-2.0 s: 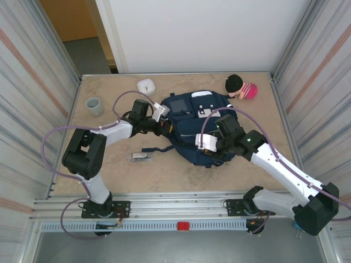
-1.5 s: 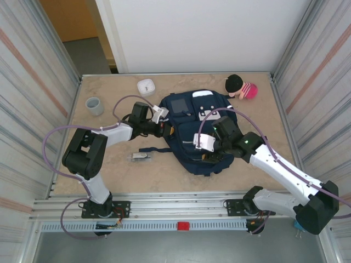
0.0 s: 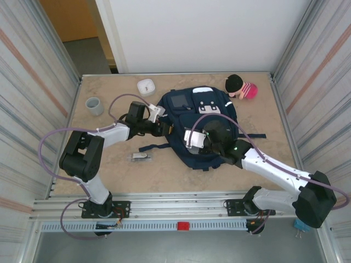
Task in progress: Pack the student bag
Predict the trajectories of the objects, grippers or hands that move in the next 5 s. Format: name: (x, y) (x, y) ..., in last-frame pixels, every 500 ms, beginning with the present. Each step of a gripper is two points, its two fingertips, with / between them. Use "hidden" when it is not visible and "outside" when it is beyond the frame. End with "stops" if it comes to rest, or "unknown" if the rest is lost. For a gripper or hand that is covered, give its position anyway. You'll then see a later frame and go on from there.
robot's left gripper: (165, 126)/(170, 127) (168, 127)/(173, 130) (173, 128)/(173, 128) (175, 131)/(175, 131) (166, 123)/(173, 132) (172, 124)/(175, 128) (175, 129)/(175, 129) (179, 136)/(179, 136) (181, 141)/(181, 141) stops
robot's right gripper: (197, 137)/(197, 136) (198, 134)/(198, 133) (199, 134)/(200, 133) (199, 132)/(200, 131) (199, 132)/(200, 131) (199, 133)/(199, 132) (201, 131)/(201, 130) (199, 129)/(199, 128) (195, 135)/(196, 132) (194, 134)/(205, 135) (193, 142)/(200, 153)

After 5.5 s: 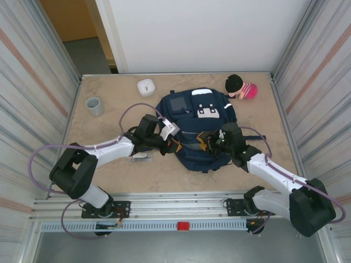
robot's left gripper: (179, 144)/(179, 144) (182, 150)/(183, 151) (179, 137)/(185, 152) (181, 130)/(184, 144) (184, 136)/(184, 136) (182, 135)/(183, 136) stops
robot's right gripper: (200, 138)/(201, 142) (196, 139)/(196, 140) (202, 133)/(203, 134) (199, 136)/(200, 136) (210, 135)/(217, 137) (196, 152)/(204, 150) (195, 151)/(203, 149) (200, 152)/(208, 152) (197, 148)/(202, 148) (195, 146)/(202, 146) (193, 149)/(199, 147)

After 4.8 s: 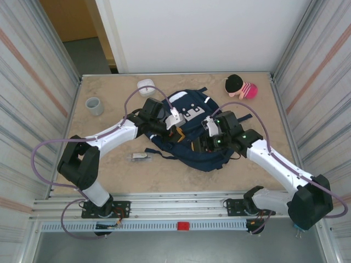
navy blue backpack: (191, 130) (191, 130) (190, 128) (186, 127) (182, 127) (181, 126) (180, 128) (179, 131) (179, 133) stops
robot's left gripper: (182, 134)/(182, 134) (182, 133)/(182, 134) (183, 131)/(184, 131) (183, 131)/(184, 132) (184, 130)/(184, 131) (184, 129)/(184, 129) (180, 132)/(181, 133) (179, 134)/(183, 148) (185, 139)/(185, 140) (179, 141)/(179, 143) (160, 130)/(169, 138)
robot's right gripper: (193, 147)/(199, 147) (198, 147)/(204, 146) (197, 146)/(207, 146) (190, 143)/(202, 142) (200, 137)/(205, 137) (203, 134)/(206, 134) (201, 141)/(202, 140) (197, 149)/(198, 148) (201, 148)/(202, 148) (210, 147)/(210, 147) (209, 151)/(210, 151)

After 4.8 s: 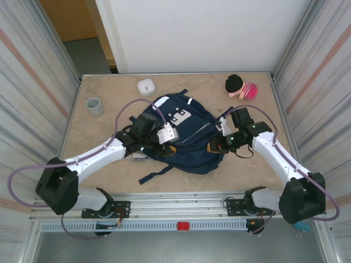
navy blue backpack: (179, 135) (179, 135) (188, 133) (193, 134) (193, 135) (188, 135) (184, 137) (184, 138) stops
robot's left gripper: (167, 134)/(172, 145) (143, 137)/(154, 136) (148, 134)/(158, 131) (150, 131)/(160, 126) (171, 147)/(177, 141) (167, 140)/(167, 140) (147, 139)/(156, 135) (178, 133)/(186, 144) (192, 146)/(192, 147) (186, 143)/(186, 144) (184, 142)/(184, 144)
robot's right gripper: (210, 150)/(210, 151) (205, 154)/(205, 154) (196, 159)/(197, 159) (188, 160)/(188, 160) (188, 160)/(188, 160) (197, 157)/(198, 157) (207, 156)/(207, 156) (205, 158)/(206, 158) (208, 155)/(208, 155) (217, 148)/(218, 148) (218, 145)/(218, 145)

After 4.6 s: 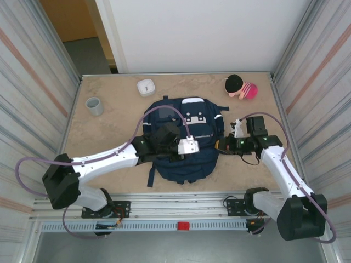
robot's left gripper: (186, 143)/(186, 144) (180, 141)/(182, 149) (191, 142)/(195, 151) (194, 148)/(194, 148) (192, 150)/(192, 150) (189, 144)/(191, 156) (173, 139)/(178, 154) (175, 143)/(179, 159) (180, 146)/(182, 160) (182, 147)/(183, 147) (180, 144)/(180, 144)
robot's right gripper: (218, 147)/(219, 147) (219, 143)/(219, 143) (210, 151)/(211, 151) (218, 144)/(219, 144) (219, 140)/(219, 140) (220, 132)/(226, 135) (223, 137)/(231, 141) (214, 155)/(221, 160) (213, 155)/(219, 161) (212, 151)/(218, 156) (205, 158)/(207, 159)

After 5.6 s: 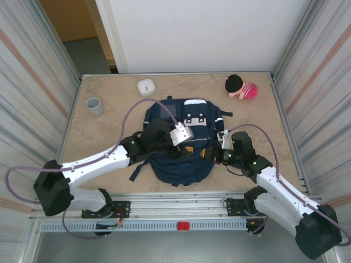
navy blue backpack: (184, 141) (181, 141) (176, 140) stops
robot's left gripper: (181, 129)/(189, 143) (192, 140)/(193, 141) (180, 140)/(180, 140) (180, 140)/(180, 141) (180, 140)/(180, 141) (180, 140)/(180, 140) (180, 140)/(180, 141) (180, 140)/(180, 140) (180, 140)/(180, 140) (181, 136)/(182, 136) (168, 125)/(177, 134)
robot's right gripper: (203, 153)/(203, 154) (200, 152)/(200, 152) (207, 132)/(215, 132) (196, 132)/(202, 131) (195, 140)/(199, 138) (197, 140)/(204, 137) (194, 139)/(198, 137) (194, 140)/(197, 138) (196, 142)/(197, 141) (193, 144)/(193, 144) (197, 146)/(197, 146)

